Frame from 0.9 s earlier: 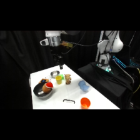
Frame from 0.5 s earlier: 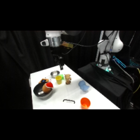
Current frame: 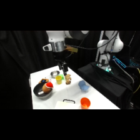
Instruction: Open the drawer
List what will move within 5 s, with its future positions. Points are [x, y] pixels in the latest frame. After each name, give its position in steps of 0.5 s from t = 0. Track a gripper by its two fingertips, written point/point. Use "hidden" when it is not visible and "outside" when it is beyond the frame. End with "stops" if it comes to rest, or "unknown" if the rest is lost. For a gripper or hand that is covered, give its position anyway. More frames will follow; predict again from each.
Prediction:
wooden drawer with black handle: [68, 107] [68, 107] [68, 107] [68, 107] [68, 107] [68, 107] [68, 107] [68, 107] [68, 107] [68, 106] [68, 104]
gripper: [61, 69]/[65, 75] [63, 78]/[67, 84] [63, 83]/[67, 90] [64, 87]/[67, 94] [66, 90]/[68, 98] [66, 92]/[68, 99] [67, 93]/[69, 100] [67, 96]/[71, 103] [67, 98]/[71, 105] [66, 96]/[69, 103] [66, 93]/[68, 99]

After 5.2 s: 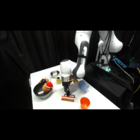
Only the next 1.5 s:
wooden drawer with black handle: [68, 102] [68, 97] stops
gripper: [65, 91]/[68, 97] [65, 87]/[67, 92] [64, 85]/[66, 89] [65, 79]/[68, 83]

